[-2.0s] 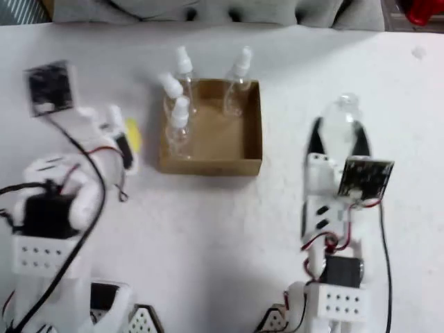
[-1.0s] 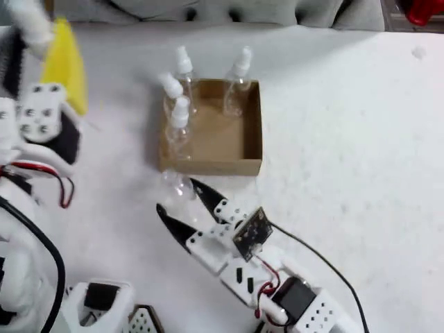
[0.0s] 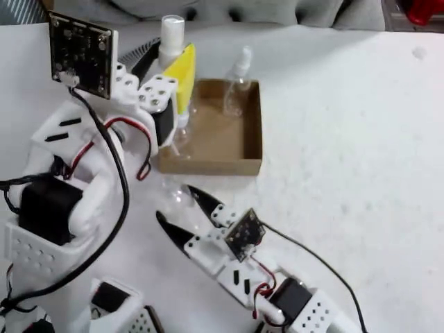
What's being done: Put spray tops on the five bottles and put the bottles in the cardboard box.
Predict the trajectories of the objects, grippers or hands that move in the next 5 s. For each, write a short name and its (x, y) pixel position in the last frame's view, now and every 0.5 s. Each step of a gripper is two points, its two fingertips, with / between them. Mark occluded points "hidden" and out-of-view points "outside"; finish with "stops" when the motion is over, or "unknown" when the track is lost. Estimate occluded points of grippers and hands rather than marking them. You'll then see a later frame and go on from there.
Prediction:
clear plastic bottle: (182, 204) (182, 204) (184, 201) (185, 201) (185, 201) (185, 201) (185, 201) (186, 203) (224, 177) (234, 155) (233, 149)
white spray top: (171, 44) (154, 76) (143, 85) (140, 85) (144, 104) (149, 134) (151, 157) (167, 171) (219, 139) (238, 122) (245, 118)
left gripper: (160, 38)/(192, 44) (142, 67)/(176, 72) (131, 77)/(165, 80) (128, 78)/(161, 81) (132, 99)/(163, 100) (139, 131)/(167, 129) (142, 154)/(173, 154) (142, 157)/(194, 167) (123, 185)/(155, 190) (180, 203)/(183, 206) (203, 204)/(207, 207)
right gripper: (157, 212)/(188, 185) (157, 212)/(188, 185) (160, 208)/(191, 183) (160, 207)/(191, 182) (160, 207)/(191, 182) (160, 207)/(191, 182) (161, 209)/(191, 182) (162, 212)/(193, 184) (203, 170)/(239, 157) (213, 150)/(255, 142) (213, 143)/(258, 137)

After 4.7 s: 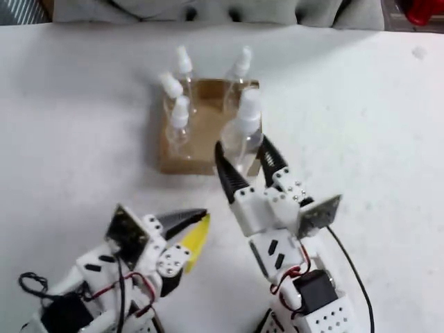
clear plastic bottle: (240, 147) (229, 151) (217, 154) (206, 157) (230, 137) (241, 120) (242, 110) (240, 106) (238, 115) (236, 119) (231, 122)
white spray top: (248, 114) (244, 120) (239, 126) (234, 132) (263, 115) (269, 93) (263, 80) (255, 74) (246, 84) (243, 90) (236, 92)
left gripper: (207, 211)/(210, 214) (200, 200)/(205, 203) (194, 189)/(200, 193) (187, 178)/(195, 182) (160, 177)/(164, 178) (118, 185)/(123, 185) (110, 191)/(116, 192) (111, 195)/(117, 196) stops
right gripper: (219, 141)/(264, 135) (209, 145)/(254, 139) (200, 150)/(245, 143) (190, 154)/(236, 148) (217, 129)/(263, 129) (230, 108)/(269, 110) (229, 99)/(265, 102) (226, 96)/(260, 99) (224, 108)/(256, 107) (221, 112)/(253, 110) (215, 114)/(248, 111)

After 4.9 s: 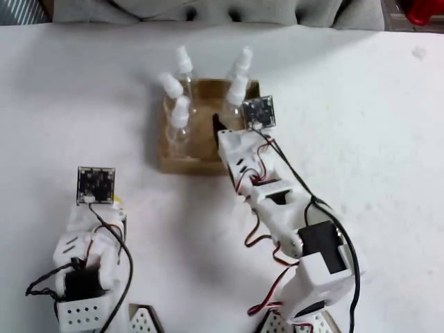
left gripper: (111, 195)/(117, 196) (111, 195)/(117, 196) (111, 195)/(117, 196) (111, 195)/(117, 196) (111, 195)/(117, 196) (111, 195)/(117, 196) (111, 195)/(117, 196) (111, 195)/(117, 196) (111, 195)/(117, 196) (116, 209)/(122, 210) (123, 225)/(128, 227)
right gripper: (216, 114)/(248, 111) (213, 115)/(246, 112) (211, 117)/(244, 113) (210, 118)/(246, 113) (212, 117)/(254, 110) (213, 117)/(263, 107) (229, 142)/(282, 132) (249, 168)/(288, 161) (267, 190)/(282, 188) (278, 211)/(286, 210) (287, 231)/(293, 231)

